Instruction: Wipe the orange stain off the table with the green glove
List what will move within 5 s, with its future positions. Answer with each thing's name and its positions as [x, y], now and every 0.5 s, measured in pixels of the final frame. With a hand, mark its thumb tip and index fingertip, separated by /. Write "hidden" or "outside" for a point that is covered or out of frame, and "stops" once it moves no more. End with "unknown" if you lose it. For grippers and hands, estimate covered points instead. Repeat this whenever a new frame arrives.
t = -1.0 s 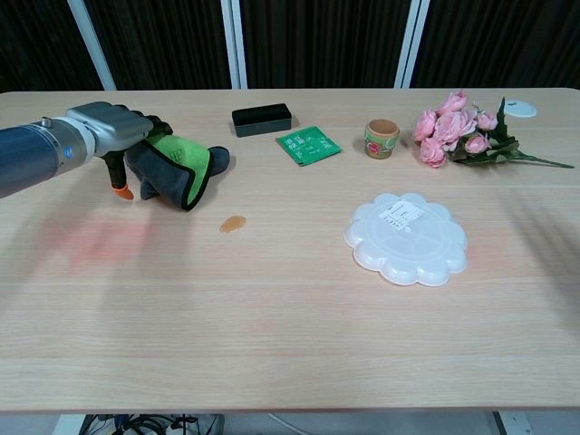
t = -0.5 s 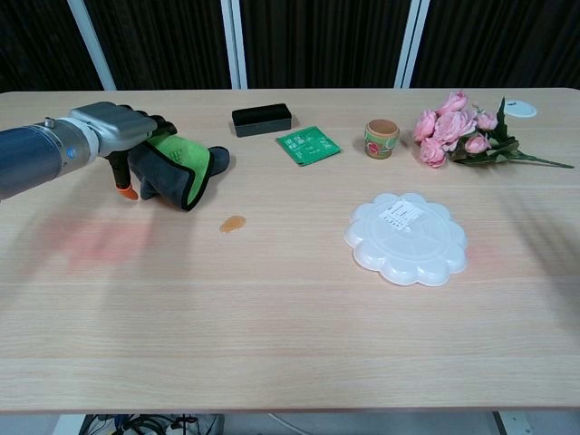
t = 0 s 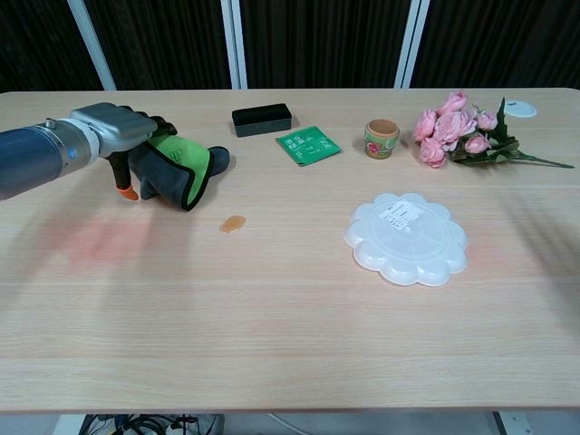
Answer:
green and grey glove: [176, 169] [177, 169] [182, 166] [214, 165] [241, 190] [226, 208] [168, 185] [192, 201] [253, 215] [218, 184] [179, 193]
robot hand: [136, 198]/[175, 139] [140, 195]/[174, 143] [150, 179]/[167, 151] [183, 175]/[200, 145] [207, 196]/[230, 170] [191, 211]/[218, 192] [131, 181]/[160, 163] [157, 204]/[189, 186] [219, 221]/[249, 203] [184, 183]/[208, 166] [139, 193]/[168, 173]

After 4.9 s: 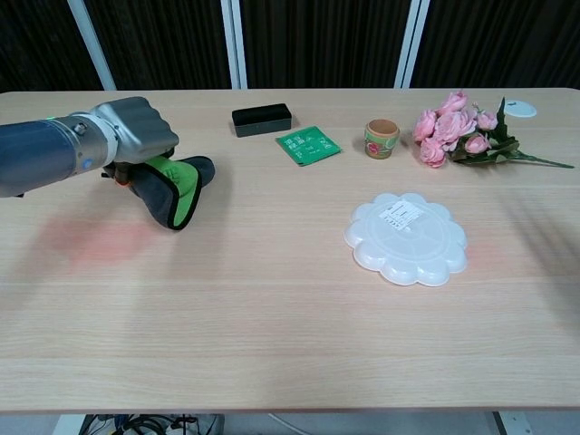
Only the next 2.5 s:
green and grey glove: [169, 185] [215, 224] [227, 192] [124, 134] [53, 183] [54, 186]
robot hand: [130, 184]/[158, 164] [179, 229]/[209, 210] [191, 190]/[218, 171] [87, 136]/[111, 111] [18, 150]/[80, 74] outside

